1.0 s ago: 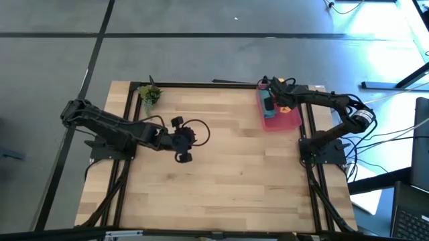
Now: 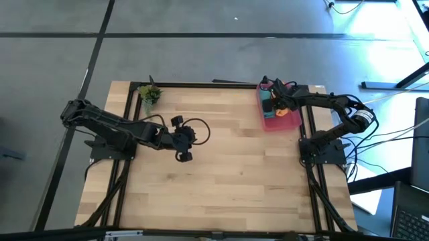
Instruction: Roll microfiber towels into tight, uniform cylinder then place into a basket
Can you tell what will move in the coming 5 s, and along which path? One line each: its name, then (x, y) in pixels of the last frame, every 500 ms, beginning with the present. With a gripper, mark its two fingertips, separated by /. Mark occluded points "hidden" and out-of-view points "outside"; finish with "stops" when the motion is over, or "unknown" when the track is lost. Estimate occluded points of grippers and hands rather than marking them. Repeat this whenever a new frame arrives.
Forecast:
robot's left gripper: (195, 134)/(196, 139) (195, 134)/(196, 139) (195, 134)/(196, 139) (195, 135)/(196, 139) (195, 135)/(196, 139) (195, 135)/(196, 140) (195, 137)/(196, 142) (195, 137)/(196, 141) (189, 134)/(190, 138) (177, 144)/(177, 145) (171, 140)/(171, 140)
robot's right gripper: (277, 103)/(278, 103) (275, 104)/(277, 103) (274, 103)/(277, 102) (269, 104)/(279, 102) (271, 102)/(281, 101) (268, 106)/(277, 105) (272, 101)/(282, 101) (267, 100)/(277, 99) (262, 109)/(269, 103) (259, 116)/(261, 112) (254, 134)/(254, 134)

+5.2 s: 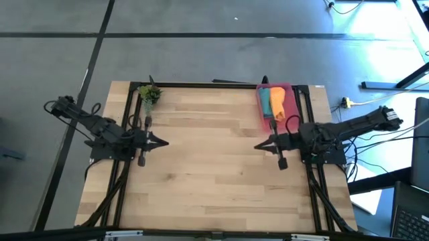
robot's right gripper: (254, 148)/(254, 148) (261, 151)/(261, 151) (262, 154)/(262, 153) stops

